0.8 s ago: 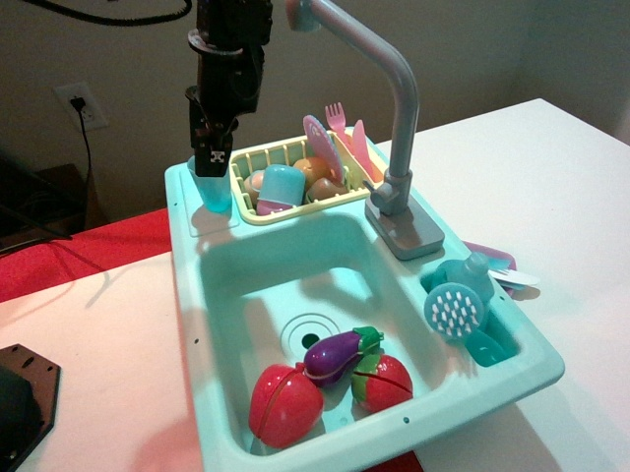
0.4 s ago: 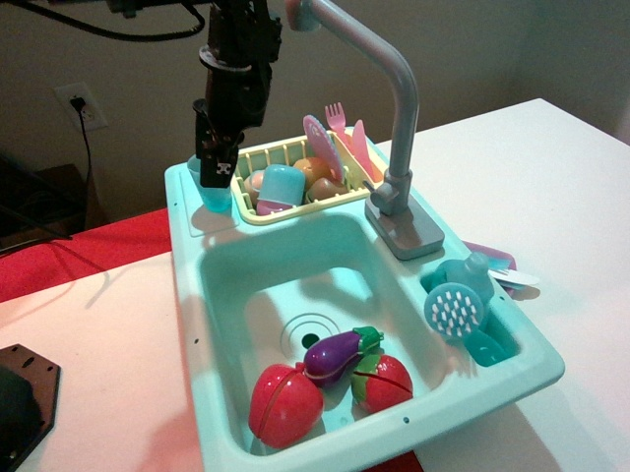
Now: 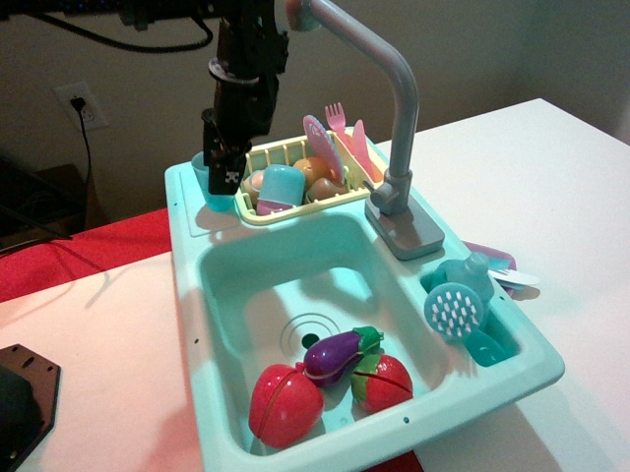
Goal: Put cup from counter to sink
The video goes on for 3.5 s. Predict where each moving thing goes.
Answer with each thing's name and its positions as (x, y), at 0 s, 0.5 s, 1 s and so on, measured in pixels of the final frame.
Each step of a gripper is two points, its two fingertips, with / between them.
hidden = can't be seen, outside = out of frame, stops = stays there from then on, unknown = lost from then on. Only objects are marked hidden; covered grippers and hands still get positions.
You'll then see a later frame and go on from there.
translucent blue cup: (215, 180) (214, 182) (212, 182) (231, 172) (273, 187) (320, 235) (327, 237) (315, 246)
black robot gripper: (222, 194)/(226, 172) (218, 202)/(222, 180) (213, 206)/(218, 184) (232, 197)/(235, 177) (280, 218)/(275, 196) (336, 276)/(320, 250) (343, 280)/(329, 253) (331, 290)/(315, 263)

